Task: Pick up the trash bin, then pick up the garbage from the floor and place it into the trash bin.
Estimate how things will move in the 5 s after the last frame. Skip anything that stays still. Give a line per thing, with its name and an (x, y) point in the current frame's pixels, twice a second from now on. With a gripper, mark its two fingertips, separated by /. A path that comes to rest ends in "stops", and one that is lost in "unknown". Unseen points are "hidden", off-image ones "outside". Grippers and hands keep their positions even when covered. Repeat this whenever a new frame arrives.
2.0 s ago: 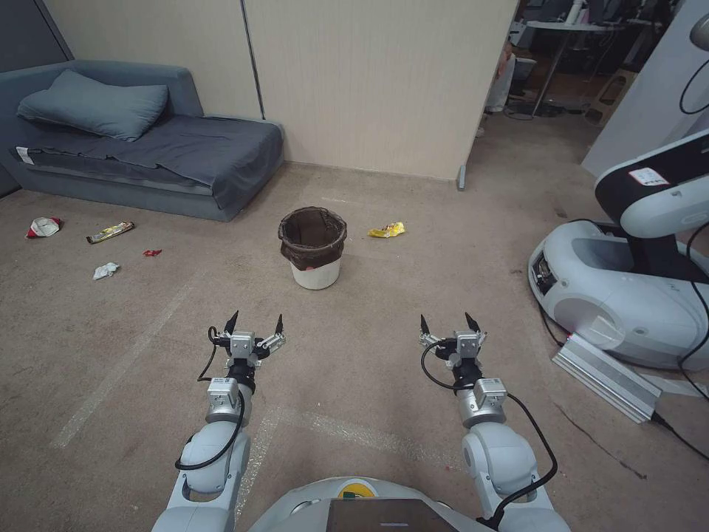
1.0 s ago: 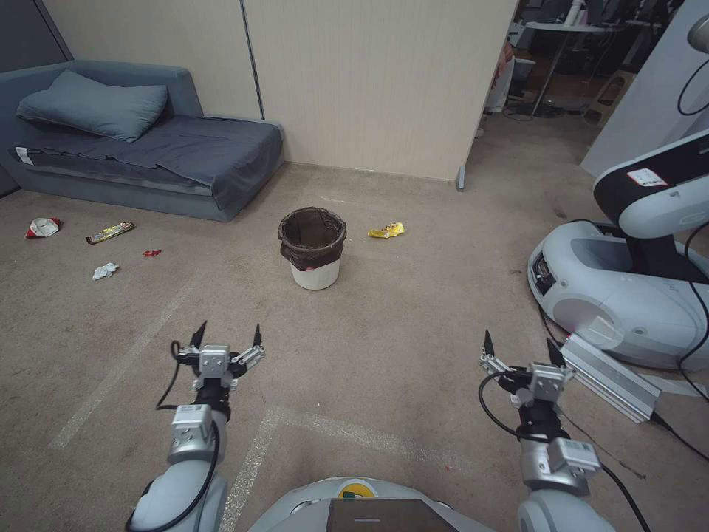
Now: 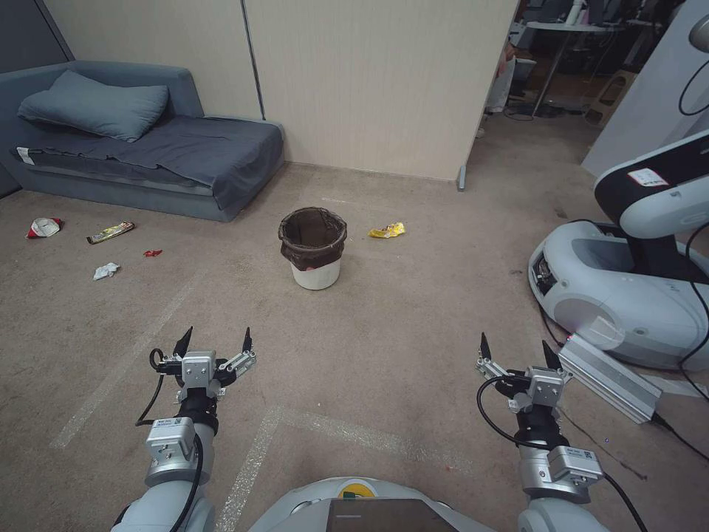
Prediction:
white trash bin with dark liner: (312, 247) (312, 247) (312, 249) (311, 256) (311, 265) (310, 280) (308, 300) (304, 325) (300, 353) (300, 371) (300, 370)
yellow snack wrapper: (388, 231) (388, 231) (388, 232) (389, 237) (391, 245) (393, 256) (397, 270) (400, 286) (403, 305) (405, 315) (405, 315)
robot's left gripper: (194, 329)/(250, 327) (193, 329)/(250, 327) (194, 329)/(250, 327) (194, 329)/(251, 327) (194, 329)/(251, 327) (194, 329)/(251, 327) (193, 329)/(250, 327) (192, 328)/(249, 326) (191, 328)/(248, 326) (197, 324)/(252, 322) (219, 336)/(267, 336)

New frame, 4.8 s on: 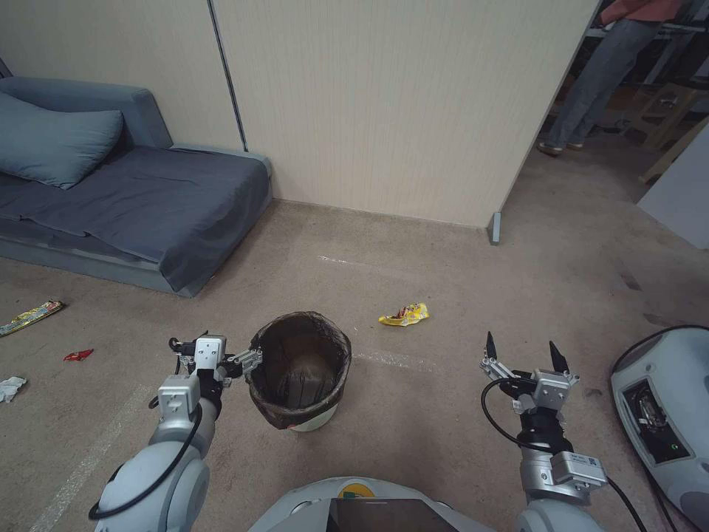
white trash bin with dark liner: (300, 370) (300, 370) (300, 370) (300, 370) (300, 370) (300, 370) (301, 370) (300, 366) (295, 353) (308, 345) (319, 343)
robot's left gripper: (210, 334)/(261, 334) (219, 336)/(266, 336) (231, 343)/(275, 342) (234, 356)/(276, 354) (234, 357)/(274, 355) (247, 354)/(265, 353) (255, 353)/(259, 353) (254, 349)/(258, 349) (256, 326)/(260, 326) (262, 317)/(266, 317) (271, 316)/(275, 316)

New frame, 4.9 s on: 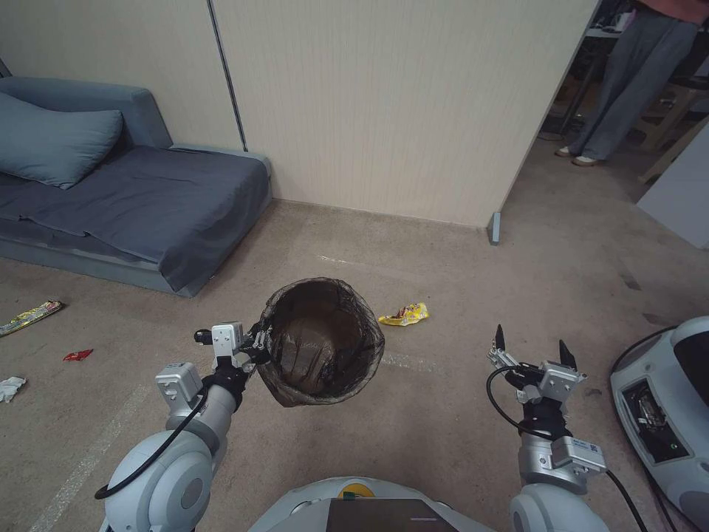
white trash bin with dark liner: (320, 343) (312, 344) (305, 346) (306, 346) (307, 346) (306, 344) (305, 343) (301, 351) (300, 358) stops
yellow snack wrapper: (405, 315) (405, 318) (404, 320) (408, 338) (411, 355) (415, 371) (418, 382) stops
robot's left gripper: (271, 316)/(275, 316) (267, 315)/(270, 315) (261, 318)/(265, 317) (262, 321)/(266, 320) (262, 319)/(266, 319) (262, 317)/(266, 317) (260, 314)/(264, 314) (259, 321)/(263, 321) (260, 327)/(264, 327) stops
robot's right gripper: (560, 343)/(501, 327) (562, 343)/(502, 327) (564, 343)/(504, 327) (565, 344)/(506, 328) (563, 344)/(504, 328) (561, 343)/(502, 327) (522, 334)/(471, 330) (491, 321)/(453, 330) (471, 336)/(446, 357) (449, 338)/(431, 363) (437, 346)/(422, 372)

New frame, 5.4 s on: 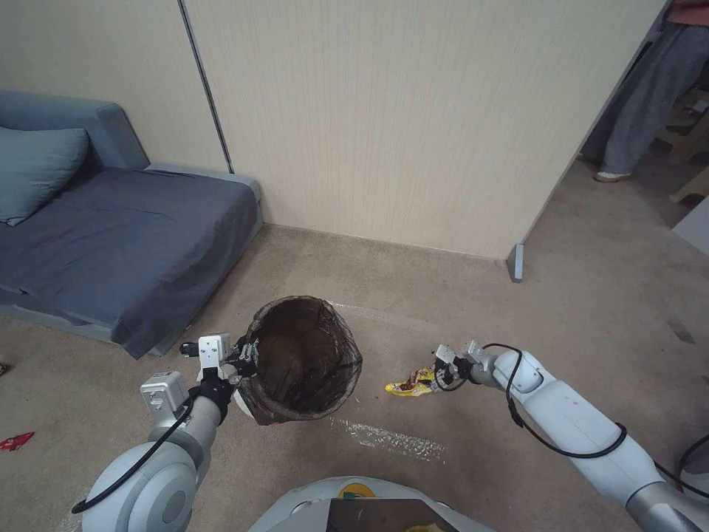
white trash bin with dark liner: (299, 360) (299, 360) (299, 361) (299, 364) (298, 365) (297, 367) (298, 371) (297, 375) (297, 374) (299, 370) (304, 364)
yellow snack wrapper: (418, 382) (418, 382) (418, 382) (418, 382) (414, 382) (410, 385) (409, 386) (409, 382) (412, 365) (416, 330) (416, 295)
robot's left gripper: (258, 329)/(262, 329) (257, 330)/(261, 329) (258, 331)/(262, 331) (258, 333)/(262, 333) (257, 336)/(260, 335) (257, 336)/(261, 336) (257, 341)/(261, 341) (256, 344)/(260, 343) (257, 344)/(261, 344) (259, 340)/(262, 340) (264, 334)/(268, 333)
robot's right gripper: (433, 354)/(419, 381) (438, 363)/(425, 390) (438, 362)/(425, 388) (436, 359)/(423, 385) (429, 358)/(416, 384) (427, 363)/(415, 390) (425, 371)/(416, 392) (422, 377)/(419, 383) (424, 373)/(424, 373) (431, 332)/(431, 332) (436, 294)/(436, 294)

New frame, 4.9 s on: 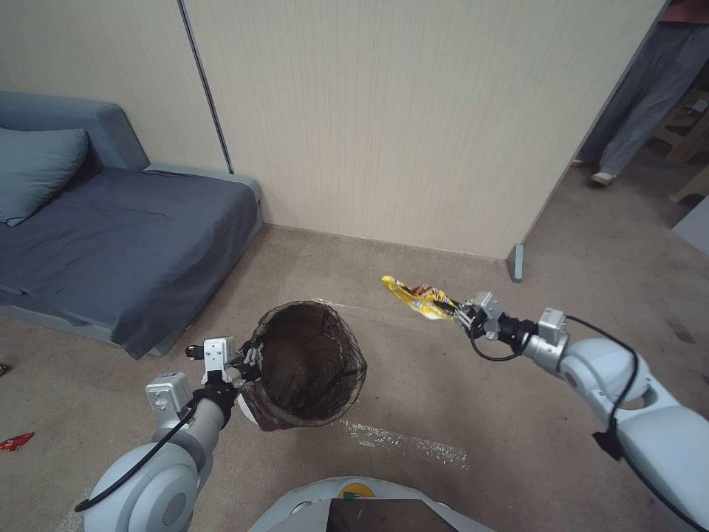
yellow snack wrapper: (420, 299) (400, 280) (361, 314) (338, 340) (332, 331) (330, 360) (316, 397) (299, 400) (282, 396) stops
robot's right gripper: (436, 301)/(436, 301) (422, 282)/(422, 283) (388, 314)/(388, 314) (368, 336)/(368, 336) (360, 329)/(360, 329) (361, 333)/(357, 342) (368, 320)/(353, 358) (392, 295)/(365, 340) (476, 263)/(428, 282) (559, 292)/(495, 295) (578, 322)/(508, 318)

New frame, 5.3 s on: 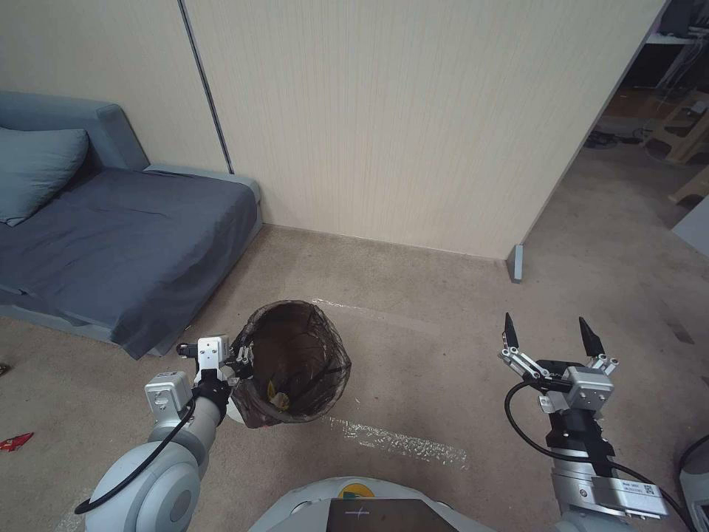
robot's right gripper: (579, 322)/(509, 317) (570, 324)/(501, 320) (566, 324)/(499, 320) (561, 323)/(495, 321) (556, 322)/(491, 320) (554, 323)/(490, 320) (554, 324)/(490, 321) (559, 325)/(494, 321) stops

